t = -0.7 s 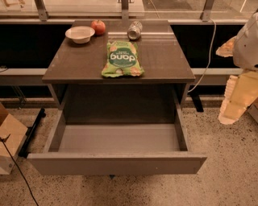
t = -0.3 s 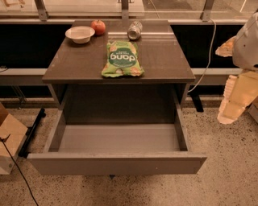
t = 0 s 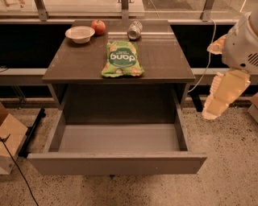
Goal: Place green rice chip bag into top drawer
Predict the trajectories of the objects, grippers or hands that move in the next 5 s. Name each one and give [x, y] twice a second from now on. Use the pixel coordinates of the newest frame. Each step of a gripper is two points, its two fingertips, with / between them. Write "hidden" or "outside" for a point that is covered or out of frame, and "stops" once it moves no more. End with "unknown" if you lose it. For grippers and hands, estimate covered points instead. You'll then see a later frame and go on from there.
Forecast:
robot gripper with yellow fingers: [208, 116]/[209, 49] [180, 107]/[191, 47] [159, 96]/[175, 43] [147, 89]/[165, 41] [138, 88]/[158, 43] [125, 85]/[148, 47] [118, 82]/[142, 51] [114, 77]/[137, 52] [111, 73]/[132, 54] [110, 70]/[126, 56] [110, 68]/[120, 59]

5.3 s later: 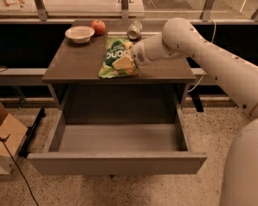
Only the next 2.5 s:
green rice chip bag: [119, 59] [122, 66] [129, 79] [129, 101] [128, 123] [127, 138]
robot gripper with yellow fingers: [114, 65]/[122, 58] [119, 71]/[126, 60] [126, 84]/[135, 69] [125, 106]/[134, 90] [124, 128]/[133, 112] [124, 142]/[132, 126]

